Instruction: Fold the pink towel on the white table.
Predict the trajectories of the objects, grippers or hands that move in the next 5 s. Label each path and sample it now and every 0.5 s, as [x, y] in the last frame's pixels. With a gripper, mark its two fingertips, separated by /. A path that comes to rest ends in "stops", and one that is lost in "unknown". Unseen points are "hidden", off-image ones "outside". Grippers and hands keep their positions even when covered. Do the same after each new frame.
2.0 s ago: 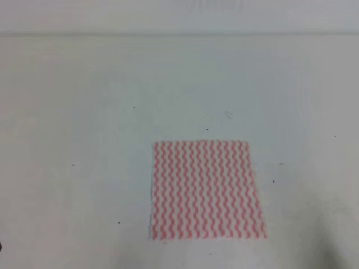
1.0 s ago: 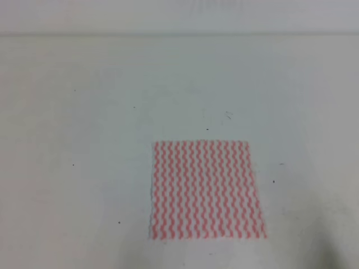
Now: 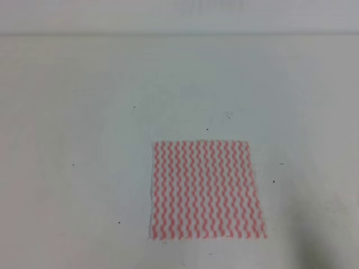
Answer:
robot's left gripper: outside outside [49, 177]/[50, 177] [68, 170]/[68, 170] [77, 175]/[77, 175] [110, 193]/[111, 193] [117, 197]/[118, 197] [116, 195]/[116, 195] stops
robot's right gripper: outside outside outside [339, 204]/[339, 204] [265, 212]/[265, 212] [255, 219]/[256, 219] [252, 224]/[275, 232] [246, 228]/[275, 238] [246, 230]/[272, 239] [250, 237]/[270, 245] [249, 237]/[269, 245]

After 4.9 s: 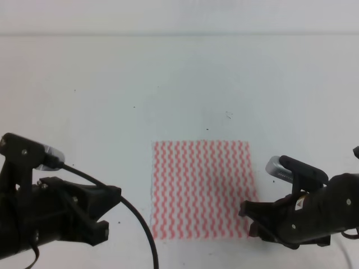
pink wavy-striped towel: [205, 191] [205, 191] [205, 191] [205, 191] [204, 190] [202, 188] [199, 184] [198, 181] [199, 177] [202, 173] [201, 171]
robot's left gripper: [116, 194]/[116, 194] [116, 194]/[116, 195] [116, 194]/[116, 195] [116, 195]/[116, 195] [116, 196]/[116, 196] [119, 201]/[120, 201] [127, 205]/[127, 206] [136, 208]/[137, 211] [146, 198]/[151, 209] [152, 188]/[162, 216] [139, 176]/[152, 206]
robot's right gripper: [249, 237]/[269, 245] [250, 236]/[266, 243] [256, 240]/[261, 242] [257, 239]/[257, 239] [251, 227]/[251, 227] [248, 214]/[248, 214] [245, 197]/[245, 197] [240, 184]/[240, 184] [236, 176]/[236, 176] [240, 172]/[240, 172] [242, 175]/[242, 175]

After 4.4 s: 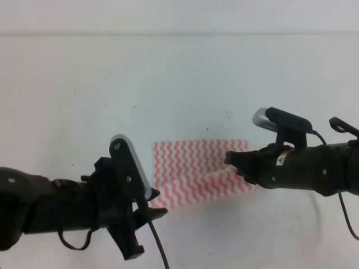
pink wavy-striped towel: [202, 173] [201, 172] [200, 172] [197, 178] [197, 179] [197, 179] [197, 178] [197, 177] [198, 175] [199, 171] [200, 169]
robot's left gripper: [155, 192]/[163, 216] [141, 177]/[153, 207] [141, 178]/[154, 207] [154, 195]/[164, 230] [161, 200]/[172, 250] [157, 200]/[168, 249] [154, 207]/[164, 250] [155, 220]/[158, 232] [154, 215]/[154, 215] [152, 194]/[152, 195] [153, 179]/[153, 179]
robot's right gripper: [239, 172]/[239, 172] [242, 175]/[242, 175] [243, 174]/[243, 174] [245, 180]/[245, 180] [245, 180]/[245, 180] [245, 178]/[245, 178] [245, 178]/[245, 178] [245, 177]/[245, 177] [245, 176]/[245, 176] [243, 169]/[243, 169] [244, 162]/[244, 162]

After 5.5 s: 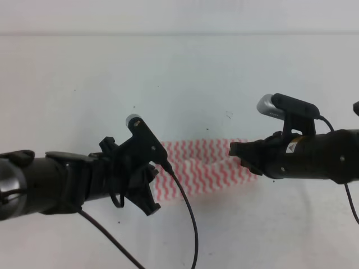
pink wavy-striped towel: [203, 169] [202, 166] [202, 166] [203, 165] [204, 163] stops
robot's left gripper: [154, 169]/[154, 170] [152, 161]/[152, 161] [153, 164]/[153, 164] [154, 164]/[154, 164] [155, 157]/[155, 157] [156, 153]/[156, 153] [154, 153]/[154, 153] [152, 152]/[152, 152] [154, 149]/[154, 149] [156, 145]/[156, 146] [156, 147]/[156, 147]
robot's right gripper: [244, 160]/[244, 160] [237, 153]/[237, 153] [237, 150]/[238, 150] [239, 153]/[239, 153] [242, 149]/[243, 149] stops

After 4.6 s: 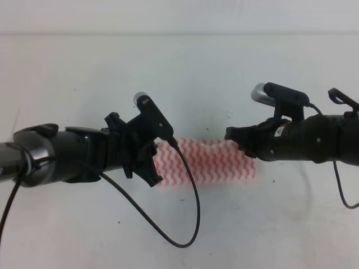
robot's left gripper: [156, 146]/[156, 146] [156, 147]/[156, 147] [154, 148]/[154, 148] [154, 145]/[154, 145] [150, 139]/[157, 149] [135, 116]/[152, 134] [171, 132]/[179, 142] [187, 150]/[187, 151] [195, 158]/[195, 158] [206, 167]/[206, 167] [212, 165]/[212, 165]

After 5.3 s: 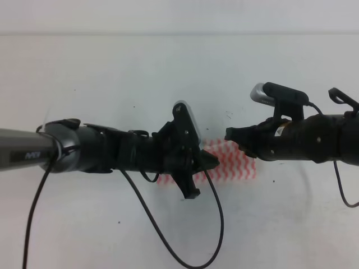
robot's left gripper: [216, 165]/[216, 165] [221, 160]/[221, 160] [221, 162]/[221, 162] [221, 163]/[221, 163] [221, 165]/[221, 165] [223, 155]/[223, 155] [224, 153]/[224, 153] [222, 153]/[222, 153] [216, 143]/[216, 143] [193, 114]/[193, 114] [182, 151]/[182, 151]
robot's right gripper: [241, 147]/[241, 147] [241, 148]/[241, 148] [241, 147]/[241, 147] [241, 147]/[241, 147] [241, 147]/[241, 147] [241, 147]/[241, 147] [241, 147]/[241, 147] [236, 145]/[245, 147] [234, 140]/[252, 144] [240, 137]/[249, 139] [246, 157]/[246, 157]

